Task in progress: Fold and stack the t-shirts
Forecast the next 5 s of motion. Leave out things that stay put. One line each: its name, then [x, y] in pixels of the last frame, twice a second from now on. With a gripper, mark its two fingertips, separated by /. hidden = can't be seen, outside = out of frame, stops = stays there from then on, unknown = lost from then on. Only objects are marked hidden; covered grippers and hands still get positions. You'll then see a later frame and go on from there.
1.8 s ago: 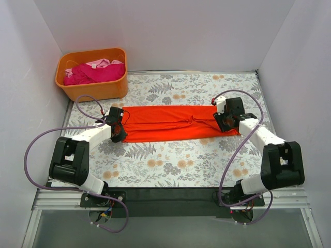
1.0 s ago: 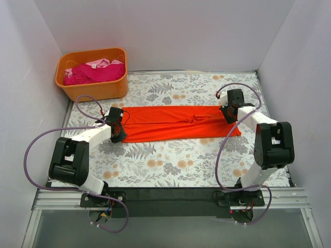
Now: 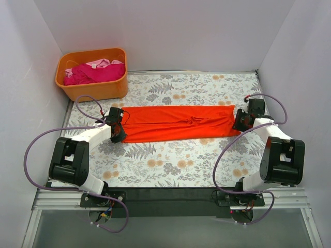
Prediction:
robot's left gripper: [120, 141]/[122, 140] [120, 141]/[122, 140] [113, 147]/[123, 141] [126, 135]/[134, 131] [126, 137]/[132, 133] [117, 126]/[130, 121] [115, 136]/[128, 132] [115, 136]/[128, 132] [117, 135]/[131, 131] [146, 120]/[158, 118] [172, 119]/[182, 118]
robot's right gripper: [233, 128]/[237, 129] [239, 133]/[242, 135] [242, 130]/[246, 133] [196, 122]/[201, 121] [191, 129]/[195, 128] [196, 120]/[202, 116] [198, 125]/[202, 120] [199, 115]/[203, 110] [210, 108]/[215, 105] [216, 115]/[219, 114] [216, 114]/[220, 114]

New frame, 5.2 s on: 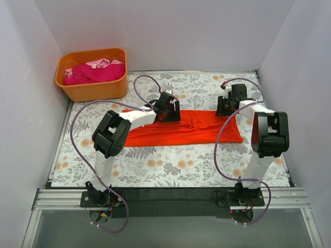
orange t-shirt: [180, 128] [168, 135] [169, 134] [172, 132] [175, 131] stops
robot's left gripper: [169, 120]/[180, 119] [151, 133]/[162, 132] [157, 121]/[170, 120] [165, 120]/[178, 119] [184, 119]/[191, 120] [186, 119]/[192, 119] [187, 120]/[192, 120] [189, 121]/[192, 121] [189, 121]/[191, 121] [188, 117]/[190, 118] [188, 114]/[189, 114]
robot's right gripper: [216, 114]/[220, 114] [202, 122]/[205, 122] [200, 116]/[204, 115] [219, 118]/[224, 118] [216, 111]/[220, 111] [211, 117]/[215, 116] [211, 117]/[215, 117] [211, 117]/[214, 117] [212, 114]/[213, 114] [212, 111]/[213, 111] [212, 107]/[212, 106]

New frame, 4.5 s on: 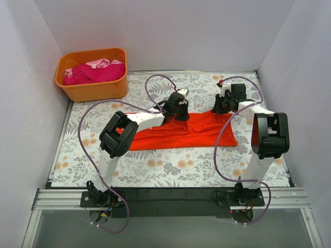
robot's left gripper: [188, 117]/[190, 118] [188, 114]/[189, 114] [185, 116]/[187, 117] [184, 118]/[185, 118] [183, 118]/[185, 118] [181, 118]/[184, 118] [176, 120]/[185, 118] [167, 115]/[176, 112] [147, 122]/[157, 120] [140, 133]/[150, 130] [138, 136]/[148, 133]
robot's right gripper: [212, 111]/[213, 111] [212, 107]/[212, 106] [207, 106]/[208, 106] [206, 105]/[206, 105] [207, 106]/[208, 106] [206, 111]/[207, 110] [203, 123]/[204, 122] [205, 134]/[209, 132] [200, 119]/[205, 117] [193, 126]/[196, 126] [192, 130]/[195, 130]

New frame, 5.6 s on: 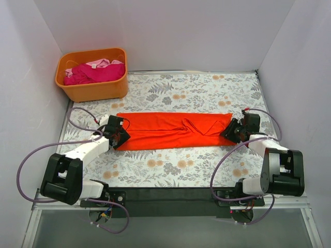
orange t-shirt: [175, 131] [175, 131] [176, 131] [176, 131] [177, 131] [177, 131] [179, 129] [181, 126] [183, 123] stops
robot's left gripper: [120, 143]/[127, 137] [116, 144]/[121, 136] [125, 129]/[131, 124] [125, 134]/[128, 130] [116, 134]/[121, 128] [130, 125]/[140, 121] [135, 131]/[142, 126] [141, 148]/[150, 139] [124, 140]/[136, 131] [126, 144]/[138, 137] [127, 143]/[138, 137]
robot's right gripper: [220, 134]/[225, 136] [228, 134]/[232, 137] [222, 132]/[227, 135] [222, 135]/[227, 138] [225, 134]/[230, 137] [219, 134]/[224, 137] [218, 112]/[224, 114] [217, 103]/[223, 103] [177, 132]/[183, 127] [157, 163]/[162, 156] [152, 170]/[156, 162]

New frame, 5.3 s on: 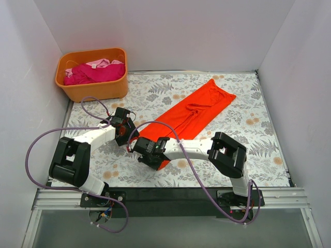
orange t-shirt: [184, 122] [184, 122] [184, 122] [184, 122] [177, 131] [178, 131] [181, 127] stops
robot's left gripper: [127, 143]/[138, 137] [126, 145]/[136, 139] [126, 144]/[135, 141] [131, 141]/[134, 140] [124, 148]/[126, 147] [130, 128]/[132, 127] [154, 116]/[156, 115] [161, 114]/[163, 113] [163, 115]/[164, 114] [153, 115]/[165, 110] [149, 126]/[157, 122]
robot's right gripper: [154, 167]/[156, 164] [156, 164]/[156, 164] [156, 164]/[156, 164] [155, 165]/[156, 164] [146, 173]/[146, 173] [151, 156]/[152, 155] [177, 141]/[178, 140] [185, 136]/[185, 135] [187, 136]/[188, 136] [190, 134]/[194, 129] [193, 130]/[198, 127]

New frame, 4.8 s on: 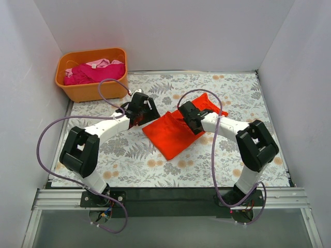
orange t-shirt: [183, 126] [183, 126] [176, 126] [169, 125] [168, 125] [168, 125] [168, 125] [168, 125] [169, 129] [163, 144] [161, 145]
robot's left gripper: [149, 121]/[160, 116] [150, 127]/[154, 126] [148, 130]/[151, 129] [142, 147]/[145, 144] [136, 149]/[144, 143] [133, 152]/[142, 146] [134, 154]/[143, 148] [137, 153]/[145, 147] [140, 152]/[142, 150] [125, 154]/[126, 153] [129, 134]/[131, 133]
robot's right gripper: [199, 130]/[205, 125] [170, 142]/[173, 139] [167, 158]/[169, 156] [180, 151]/[183, 149] [182, 131]/[185, 130] [185, 131]/[188, 129] [174, 156]/[179, 148] [177, 162]/[180, 154] [177, 162]/[177, 161] [157, 183]/[157, 182] [159, 165]/[159, 164]

